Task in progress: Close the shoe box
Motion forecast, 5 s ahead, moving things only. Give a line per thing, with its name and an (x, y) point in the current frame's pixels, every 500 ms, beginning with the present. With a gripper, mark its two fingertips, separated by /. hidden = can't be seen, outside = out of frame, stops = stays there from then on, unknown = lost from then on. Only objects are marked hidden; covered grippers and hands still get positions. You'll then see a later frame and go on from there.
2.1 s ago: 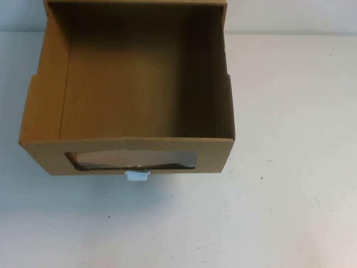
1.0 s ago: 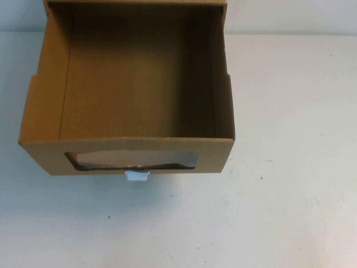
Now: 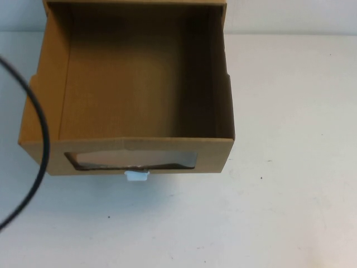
brown cardboard shoe box drawer: (130, 92) (130, 92) (131, 92) (131, 93) (132, 93) (132, 93) (132, 93) (132, 93) (133, 87) (134, 78) (135, 69)
right black robot gripper: outside outside outside outside outside (300, 167)/(301, 180) (208, 160)/(212, 173) (116, 176)/(122, 189) (103, 155)/(110, 167) (109, 122)/(114, 134) (110, 90)/(115, 102)

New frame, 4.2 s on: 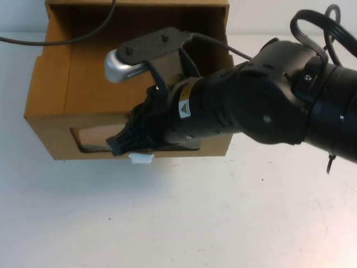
brown cardboard shoe box drawer: (133, 83) (134, 74) (135, 66) (136, 57) (138, 50) (139, 43) (139, 40) stops
right black robot gripper: (108, 141)/(114, 154) (109, 109)/(115, 121) (111, 77)/(115, 89) (113, 49)/(116, 60) (121, 32)/(123, 44) (126, 19)/(127, 31) (149, 10)/(150, 18) (204, 16)/(206, 24) (302, 65)/(307, 83) outside outside

